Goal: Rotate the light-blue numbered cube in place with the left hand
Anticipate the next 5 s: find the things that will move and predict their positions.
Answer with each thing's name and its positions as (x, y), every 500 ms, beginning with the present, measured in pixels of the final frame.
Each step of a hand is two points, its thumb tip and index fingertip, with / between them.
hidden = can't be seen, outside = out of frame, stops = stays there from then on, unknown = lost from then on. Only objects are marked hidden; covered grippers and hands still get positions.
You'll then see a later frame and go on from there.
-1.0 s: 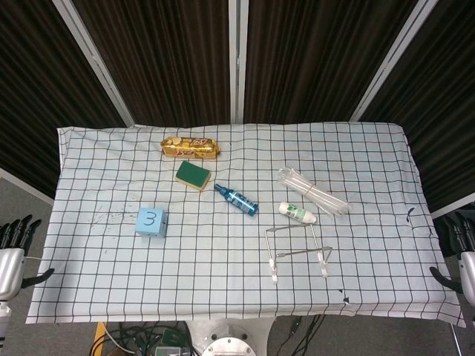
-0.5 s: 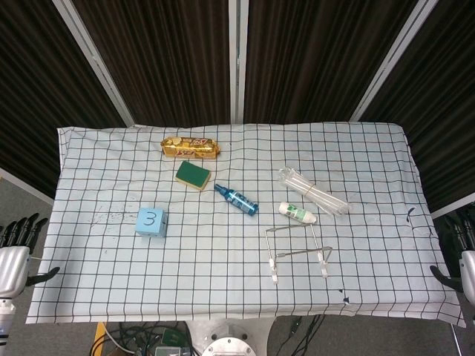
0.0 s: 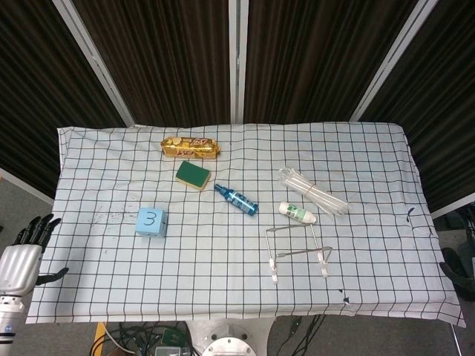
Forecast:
light-blue numbered cube: (151, 222) (151, 222) (151, 222) (151, 222) (150, 220) (150, 215) (151, 210) (152, 207) (154, 204) stops
left robot hand: (68, 269)/(59, 220) (85, 268)/(88, 232) (130, 270)/(142, 243) (140, 268)/(152, 242) (130, 255)/(140, 230) (126, 243)/(136, 220) (124, 230)/(136, 208) (125, 218)/(137, 198) (129, 209)/(142, 190) (136, 205)/(150, 185) (153, 203)/(164, 183)
right robot hand: (441, 264)/(463, 215) (439, 262)/(460, 211) (439, 260)/(456, 209) (442, 260)/(463, 211) (442, 258)/(459, 209) (442, 257)/(458, 208) (442, 256)/(458, 207) (441, 255)/(456, 206) (441, 255)/(456, 206) (440, 254)/(455, 205) (443, 254)/(460, 206)

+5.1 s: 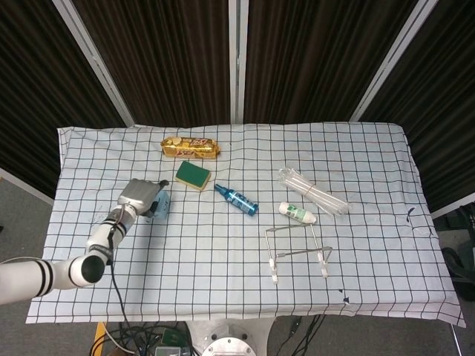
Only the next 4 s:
light-blue numbered cube: (154, 203) (154, 204) (153, 208) (153, 214) (154, 220) stops
left robot hand: (157, 202)/(168, 183) (156, 207)/(166, 187) (158, 214)/(168, 196) (161, 220)/(169, 208) (160, 229)/(169, 220) (158, 234)/(168, 224) (125, 231)/(127, 208) (67, 248)/(59, 204) (50, 264)/(40, 217)
right robot hand: (444, 254)/(461, 206) (445, 254)/(463, 207) (445, 254)/(462, 207) (445, 254)/(462, 206) (444, 253)/(461, 205) (444, 253)/(463, 205) (440, 258)/(458, 208) (431, 269)/(449, 215) (427, 275)/(447, 221)

